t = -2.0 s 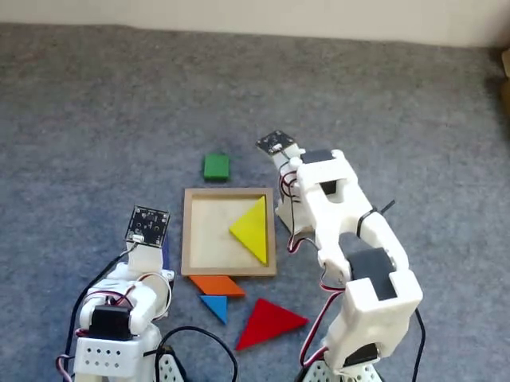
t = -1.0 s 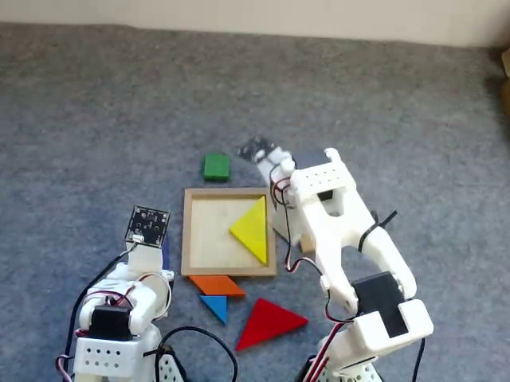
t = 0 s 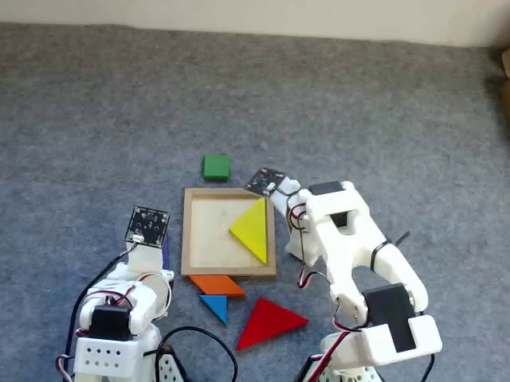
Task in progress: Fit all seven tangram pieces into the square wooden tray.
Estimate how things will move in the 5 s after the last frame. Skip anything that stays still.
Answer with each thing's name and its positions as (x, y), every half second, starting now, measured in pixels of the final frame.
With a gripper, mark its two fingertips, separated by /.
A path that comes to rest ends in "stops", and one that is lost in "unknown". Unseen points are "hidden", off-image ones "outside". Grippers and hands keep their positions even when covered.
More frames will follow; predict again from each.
right gripper: (304, 258)/(328, 240) (306, 255)/(325, 240) (304, 245)/(322, 233) (293, 239)/(313, 228) (295, 237)/(314, 228) (293, 229)/(311, 220) (264, 226)/(280, 214) (239, 216)/(252, 202) (231, 217)/(244, 202) (222, 215)/(237, 201) (241, 208)/(257, 196)

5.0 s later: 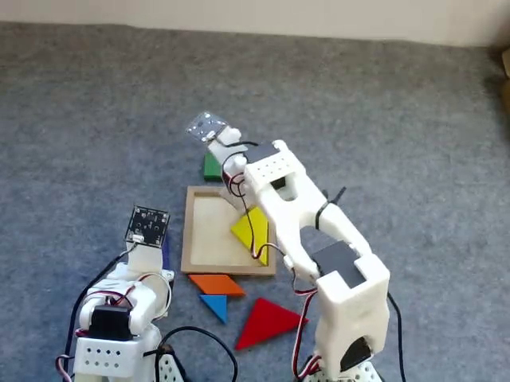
large red triangle: (268, 322) (268, 322) (268, 322) (268, 322) (261, 319) (263, 321) (268, 306) (274, 297) (273, 302) (274, 303) (292, 296)
right gripper: (241, 208)/(257, 196) (252, 208)/(266, 197) (260, 256)/(274, 242) (268, 304)/(281, 288) (267, 328)/(280, 312) (268, 336)/(280, 320) (276, 324)/(288, 309) (287, 312)/(299, 299) (284, 316)/(296, 303) (272, 318)/(284, 304) (295, 306)/(308, 294)

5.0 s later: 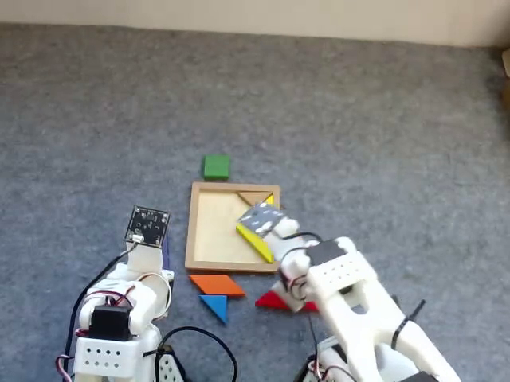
large red triangle: (292, 296) (316, 286) (316, 286) (316, 286) (316, 286) (316, 287) (317, 289) (317, 288) (315, 283) (285, 261) (251, 248)
right gripper: (295, 306)/(308, 294) (317, 289)/(331, 280) (313, 288)/(334, 272) (311, 298)/(332, 272) (311, 302)/(331, 272) (311, 303)/(330, 272) (313, 306)/(326, 272) (313, 307)/(325, 271) (311, 300)/(325, 264) (283, 279)/(294, 242) (249, 267)/(258, 230)

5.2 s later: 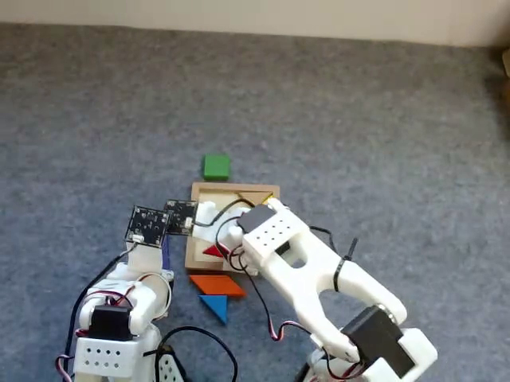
left gripper: (143, 259)/(151, 259) (141, 259)/(149, 259) (142, 259)/(150, 259) (142, 259)/(150, 259) (142, 259)/(150, 259) (142, 259)/(150, 259) (142, 259)/(150, 259) (142, 259)/(150, 259) (117, 249)/(127, 253) (110, 227)/(156, 241) (155, 170)/(204, 176)
right gripper: (239, 267)/(248, 231) (243, 261)/(254, 227) (258, 252)/(273, 225) (257, 262)/(270, 242) (256, 266)/(269, 247) (293, 242)/(303, 236) (321, 242)/(330, 239) (319, 251)/(328, 250) stops

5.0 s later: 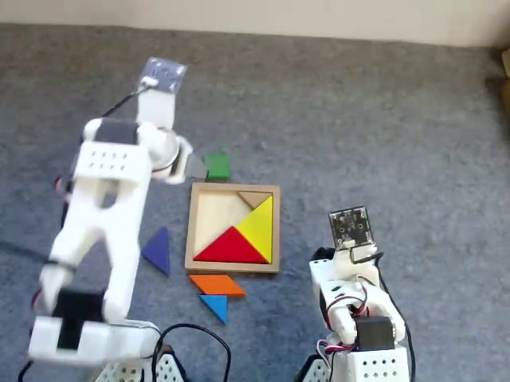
green square: (217, 167) (217, 167) (217, 167) (213, 165) (219, 169) (229, 194) (231, 208) stops
left gripper: (155, 170)/(204, 176) (188, 156)/(229, 164) (201, 163)/(240, 175) (201, 162)/(228, 172) (208, 165)/(233, 178) (217, 186)/(245, 203) (220, 191)/(251, 210) (220, 188)/(248, 207) (219, 191)/(242, 207) (218, 188)/(239, 203) (220, 167)/(246, 183)

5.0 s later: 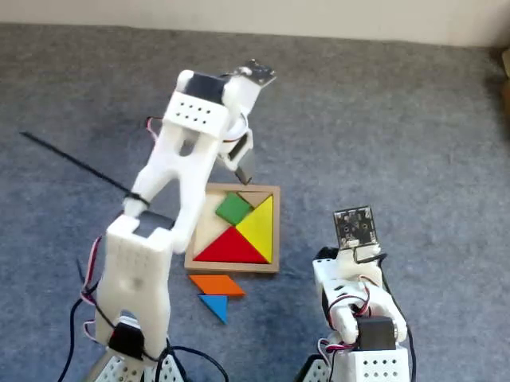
orange parallelogram: (217, 286) (217, 286) (217, 286) (216, 285) (211, 279) (207, 265) (204, 249) (201, 232) (204, 228) stops
small light blue triangle: (217, 306) (217, 306) (217, 306) (215, 305) (207, 303) (203, 302) (199, 302) (196, 302) stops
left gripper: (220, 167)/(246, 183) (205, 231)/(230, 247) (202, 272)/(223, 291) (205, 289)/(223, 312) (204, 276)/(218, 295) (200, 263)/(214, 278) (197, 249)/(208, 260) (193, 235)/(203, 242) (196, 232)/(207, 237) (184, 226)/(198, 231) (171, 220)/(190, 224)

